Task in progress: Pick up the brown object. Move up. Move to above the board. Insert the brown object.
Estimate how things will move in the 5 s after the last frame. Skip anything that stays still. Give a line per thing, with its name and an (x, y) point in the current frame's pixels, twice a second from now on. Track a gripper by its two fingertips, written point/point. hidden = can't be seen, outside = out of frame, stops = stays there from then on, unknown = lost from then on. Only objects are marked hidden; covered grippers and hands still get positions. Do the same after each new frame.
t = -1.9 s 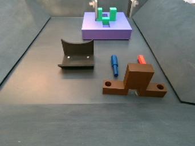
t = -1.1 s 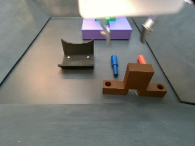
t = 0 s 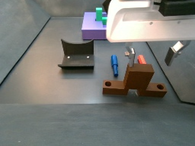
brown T-shaped block with two holes: (136, 81) (136, 81) (136, 81) (136, 81) (137, 81) (139, 79) (141, 76) (144, 72) (152, 56) (165, 22) (171, 2)
white two-finger robot gripper: (132, 66)/(168, 65) (125, 70)/(160, 70) (124, 73)/(158, 73) (124, 77)/(156, 76) (126, 79)/(153, 78) (127, 78)/(153, 78) (129, 75)/(155, 74) (131, 71)/(158, 70) (136, 54)/(167, 53) (143, 34)/(180, 33) outside

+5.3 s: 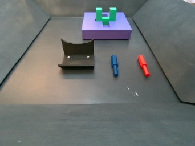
brown T-shaped block with two holes: hidden hidden hidden hidden hidden hidden hidden (111, 0) (107, 1) (106, 3) (106, 5)

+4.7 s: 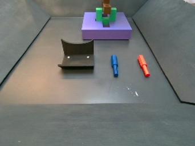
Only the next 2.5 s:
brown T-shaped block with two holes: (106, 3) (107, 7) (106, 10) (105, 12) (105, 14) (106, 14)
white two-finger robot gripper: outside outside (106, 1)/(107, 5) (105, 4)/(106, 8) (105, 5)/(106, 10) (106, 6)/(107, 11)

